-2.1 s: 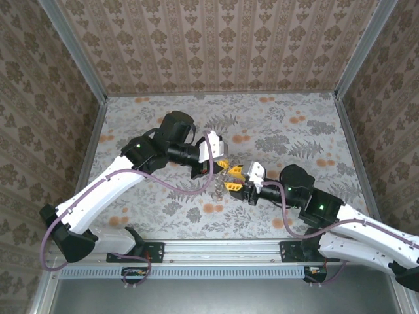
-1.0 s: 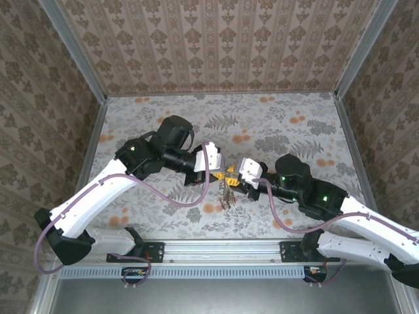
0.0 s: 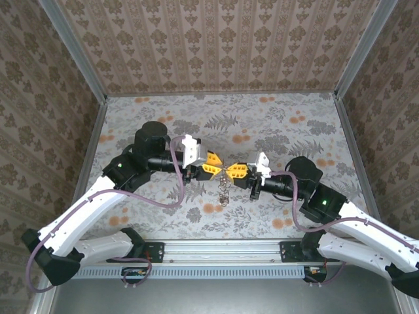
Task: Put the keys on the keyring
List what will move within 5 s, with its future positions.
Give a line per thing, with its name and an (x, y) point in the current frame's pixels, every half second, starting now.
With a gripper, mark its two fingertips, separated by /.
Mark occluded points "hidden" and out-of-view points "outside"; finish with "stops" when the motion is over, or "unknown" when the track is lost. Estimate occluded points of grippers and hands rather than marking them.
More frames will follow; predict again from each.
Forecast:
key with red tag: (225, 192) (219, 183) (222, 184) (224, 189) (228, 189) (224, 191) (221, 192) (228, 191) (217, 191) (215, 190) (221, 190)
robot's left gripper: (221, 165)/(221, 170) (222, 162)/(222, 168) (224, 164)/(224, 170) (225, 168)/(225, 169) (225, 171)/(225, 171) (224, 172)/(224, 173) (225, 175)/(225, 175) (226, 173)/(226, 174) (225, 171)/(225, 172) stops
robot's right gripper: (227, 171)/(227, 171) (229, 165)/(229, 164) (228, 168)/(228, 167) (228, 169)/(228, 168) (226, 172)/(229, 161) (227, 174)/(229, 168) (227, 176)/(228, 171) (228, 175)/(229, 174) (226, 172)/(226, 171) (226, 173)/(226, 169) (228, 174)/(231, 166)

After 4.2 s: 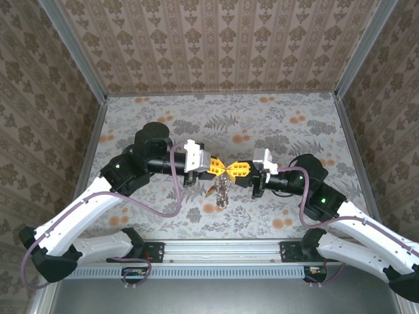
metal keyring holder with rings: (223, 188) (223, 189) (224, 189) (225, 189) (224, 189) (222, 189) (219, 188) (216, 188) (213, 188) stops
key with red tag: (211, 190) (217, 190) (224, 189) (230, 189) (226, 190) (219, 187) (217, 188) (218, 192) (216, 192) (214, 192) (209, 191)
robot's left gripper: (225, 171)/(225, 171) (223, 171)/(223, 172) (222, 171)/(222, 171) (222, 173)/(222, 173) (224, 171)/(224, 172) (224, 170)/(224, 173) (223, 171)/(223, 171) (216, 178)/(216, 178) (212, 179)/(212, 179) (211, 170)/(211, 170) (211, 171)/(211, 171)
robot's right gripper: (226, 171)/(226, 170) (226, 174)/(229, 164) (226, 176)/(228, 169) (226, 173)/(226, 172) (227, 172)/(227, 172) (226, 172)/(226, 172) (226, 176)/(229, 165) (247, 162)/(260, 154) (261, 186)/(271, 185) (258, 189)/(266, 188) (254, 189)/(261, 187)

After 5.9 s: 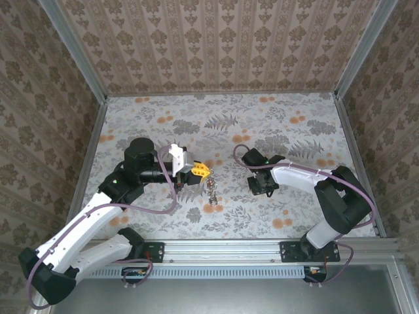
key with red tag: hidden hidden hidden hidden (238, 190) (239, 190) (240, 190) (236, 188) (229, 186) (225, 182) (218, 179)
robot's right gripper: (257, 190)/(263, 188) (258, 189)/(262, 189) (260, 189)/(261, 189) (251, 186)/(251, 186) (244, 192)/(245, 192) (243, 191)/(244, 191) (241, 191)/(244, 191) (241, 190)/(242, 190) (231, 181)/(232, 181) (226, 175)/(226, 174) (218, 175)/(218, 174)

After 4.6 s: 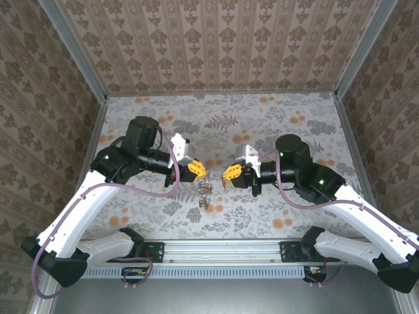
key with red tag: (223, 181) (216, 179) (213, 178) (211, 178) (209, 177) (209, 177) (208, 177) (208, 177) (208, 179) (209, 181) (211, 181)
robot's right gripper: (224, 177)/(224, 176) (217, 175)/(217, 174) (212, 173)/(213, 172) (211, 172)/(211, 172) (211, 171)/(211, 171) (208, 169)/(208, 169) (208, 169)/(208, 169) (207, 171)/(207, 170) (208, 173)/(208, 172) (208, 178)/(208, 177) (213, 175)/(213, 175)

